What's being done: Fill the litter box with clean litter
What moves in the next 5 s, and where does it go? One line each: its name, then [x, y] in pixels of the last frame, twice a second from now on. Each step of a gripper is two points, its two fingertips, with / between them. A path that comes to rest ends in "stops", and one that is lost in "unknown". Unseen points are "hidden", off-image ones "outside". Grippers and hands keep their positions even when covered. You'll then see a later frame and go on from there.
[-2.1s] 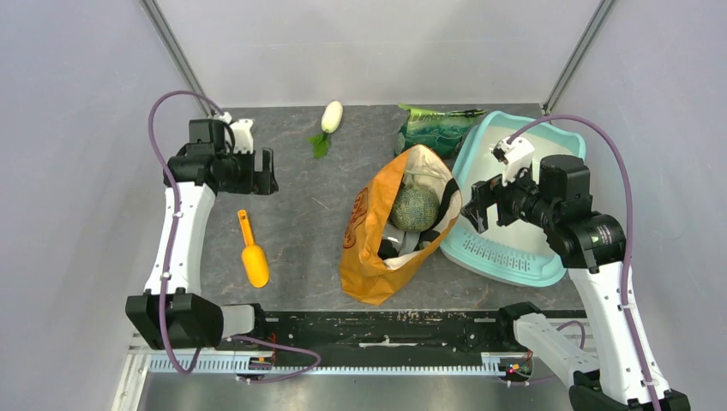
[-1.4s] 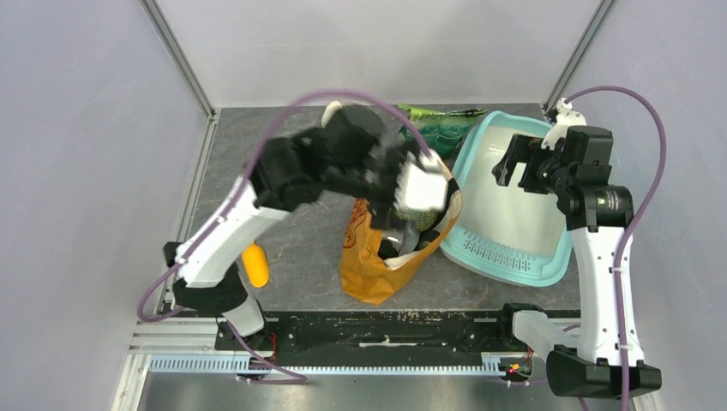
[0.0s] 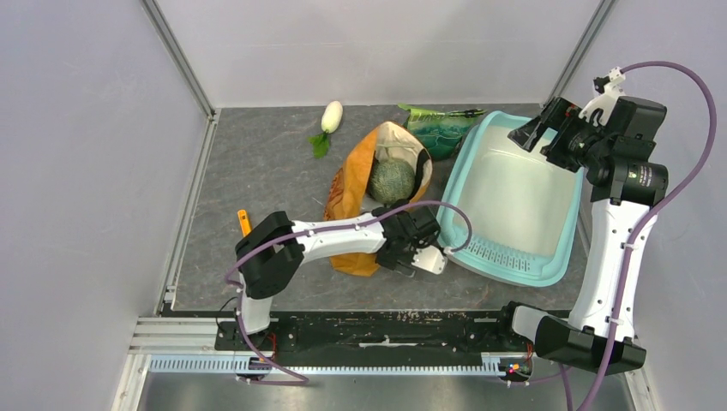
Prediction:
orange tote bag: [374, 198] [322, 172] [275, 153] [251, 150] stops
round green melon: [391, 181] [338, 154] [288, 133] [261, 129] [257, 128] [257, 128] [257, 128] hidden hidden [257, 128] [257, 128]
green litter bag: [435, 134] [435, 134] [435, 134] [435, 134] [435, 134] [433, 132] [421, 133] [387, 154] [373, 205] stops
black bag clip: [466, 114] [466, 114] [466, 114] [466, 114] hidden hidden hidden hidden [404, 184] [405, 200] hidden
robot's left gripper: [396, 229]/[387, 256] [357, 199]/[353, 226] [303, 176]/[302, 202] [291, 179]/[292, 204] [322, 168]/[328, 196] [325, 170]/[338, 195] [315, 165]/[334, 187] [283, 132]/[306, 141] [293, 148]/[313, 156] [301, 158]/[317, 168] [308, 160]/[323, 175]
robot's right gripper: [513, 134]/[542, 147] [510, 136]/[537, 149] [503, 144]/[529, 157] [486, 154]/[512, 160] [449, 131]/[471, 113] [436, 129]/[447, 110] [425, 116]/[425, 116] [383, 141]/[383, 141] [368, 184]/[368, 184] [373, 191]/[382, 163] [404, 219]/[408, 188]

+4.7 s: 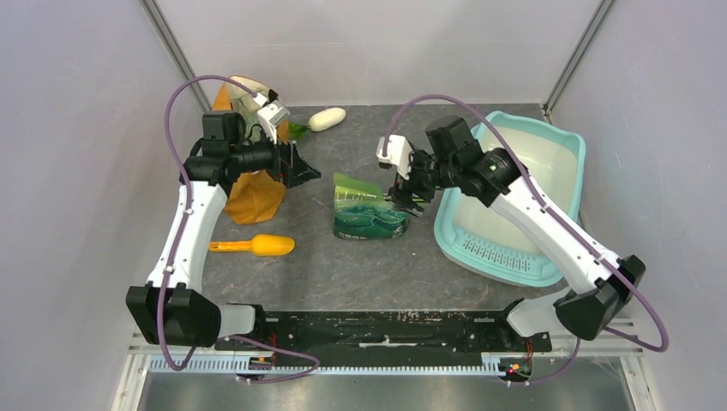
black bag clip: [404, 201] hidden hidden hidden [394, 115] [399, 133] [405, 156] [404, 166] stops
robot's left gripper: [304, 159]/[320, 173] [307, 160]/[323, 174] [308, 160]/[323, 174] [308, 160]/[323, 174] [308, 161]/[324, 175] [307, 158]/[323, 172] [308, 164]/[326, 175] [318, 174]/[336, 173] [334, 184]/[353, 171] [347, 178]/[362, 166] [359, 165]/[360, 164]
robot's right gripper: [394, 206]/[401, 175] [403, 215]/[406, 185] [404, 202]/[406, 187] [405, 195]/[405, 195] [401, 146]/[401, 146] [411, 125]/[411, 125] [405, 150]/[406, 149] [391, 155]/[409, 144] [395, 138]/[415, 128] [403, 154]/[419, 151] [395, 162]/[406, 161]

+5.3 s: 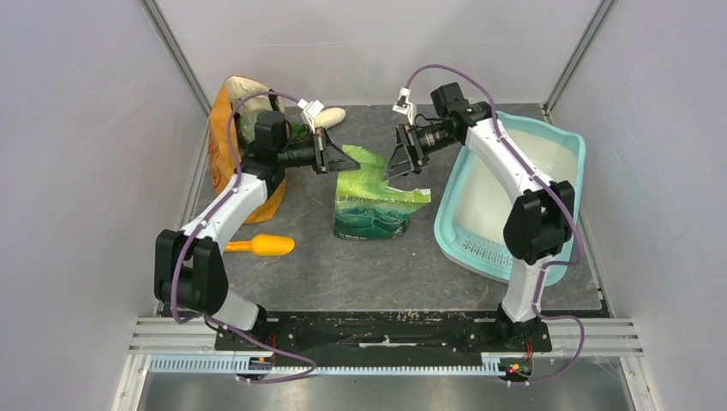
green litter bag: [374, 199] [371, 201] [370, 203] [370, 205] [370, 205] [369, 214] stops
robot's left gripper: [360, 165]/[360, 165] [356, 171]/[356, 171] [352, 173]/[352, 173] [356, 174]/[358, 191] [361, 177]/[361, 177] [355, 204]/[355, 204] [352, 215]/[352, 215] stops
robot's right gripper: [383, 177]/[391, 174] [402, 186]/[410, 178] [404, 200]/[406, 198] [404, 195]/[404, 195] [405, 194]/[405, 194] [404, 190]/[404, 190] [406, 197]/[414, 184] [398, 198]/[401, 188] [398, 199]/[399, 191] [398, 198]/[398, 197] [398, 190]/[398, 190]

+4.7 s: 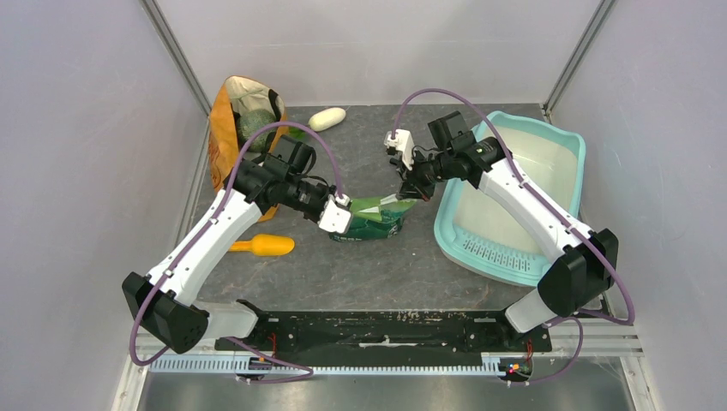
robot's left gripper: [351, 214]/[351, 214] [352, 203]/[352, 203] [353, 199]/[353, 199] [353, 198]/[353, 198] [353, 198]/[353, 198] [354, 198]/[354, 198] [354, 198]/[354, 198] [355, 193]/[355, 193] [357, 190]/[357, 190] stops
robot's right gripper: [398, 196]/[398, 196] [399, 185]/[399, 185] [404, 189]/[409, 179] [398, 190]/[401, 183] [396, 188]/[397, 184] [395, 193]/[396, 188] [395, 192]/[395, 192] [396, 181]/[396, 181] [397, 194]/[405, 179] [398, 192]/[405, 183] [394, 198]/[402, 185]

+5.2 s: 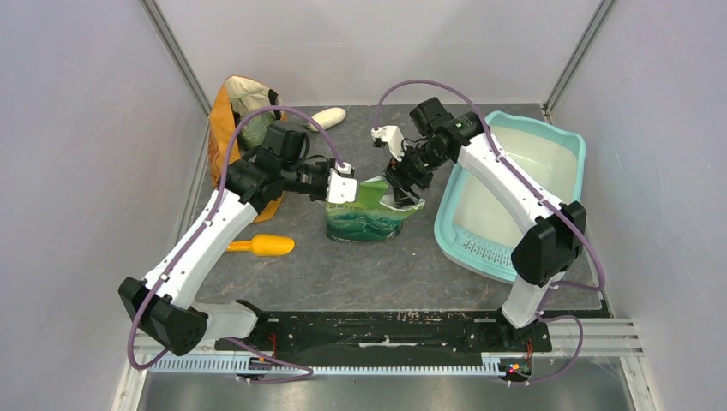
robot's left gripper: [357, 186]/[357, 186] [357, 185]/[357, 185] [359, 185]/[359, 185] [364, 193]/[364, 193] [364, 191]/[364, 191] [366, 193]/[366, 193] [373, 197]/[373, 197] [371, 206]/[371, 206] [339, 189]/[340, 205] [335, 184]/[336, 204] [280, 223]/[280, 239]
robot's right gripper: [396, 206]/[404, 186] [400, 201]/[405, 192] [399, 184]/[399, 184] [395, 192]/[403, 187] [406, 203]/[421, 197] [399, 204]/[399, 204] [388, 197]/[388, 197] [383, 193]/[383, 193] [394, 193]/[399, 196] [399, 195]/[406, 198] [405, 177]/[425, 182]

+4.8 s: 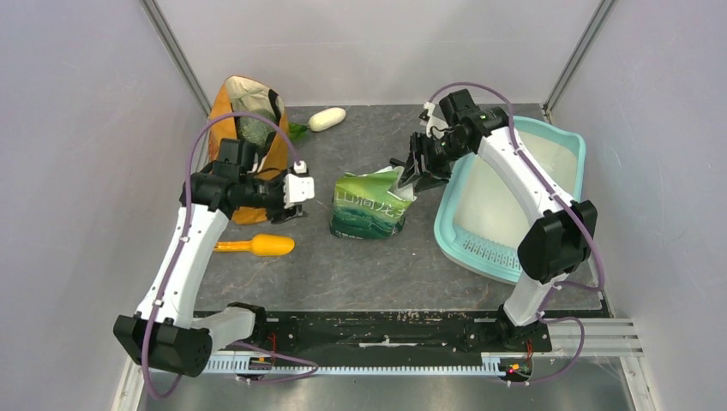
orange plastic scoop: [257, 245] [257, 245] [258, 246] [261, 249] [267, 208] [285, 124] [319, 86] [332, 85] [343, 94] [364, 116] [385, 140]
robot's left gripper: [306, 193]/[308, 213] [244, 248]/[245, 265] [238, 238]/[239, 258] [241, 249]/[241, 256] [253, 227]/[254, 234] [293, 139]/[297, 146] [345, 110]/[346, 116] [354, 115]/[355, 121] [348, 121]/[352, 134] [290, 116]/[309, 125] [324, 124]/[339, 129]
robot's right gripper: [400, 185]/[415, 189] [409, 169]/[434, 174] [411, 166]/[434, 168] [410, 171]/[432, 173] [416, 162]/[438, 162] [407, 136]/[418, 128] [354, 169]/[362, 144] [339, 158]/[345, 140] [346, 155]/[349, 148] [408, 161]/[412, 152] [438, 166]/[441, 156]

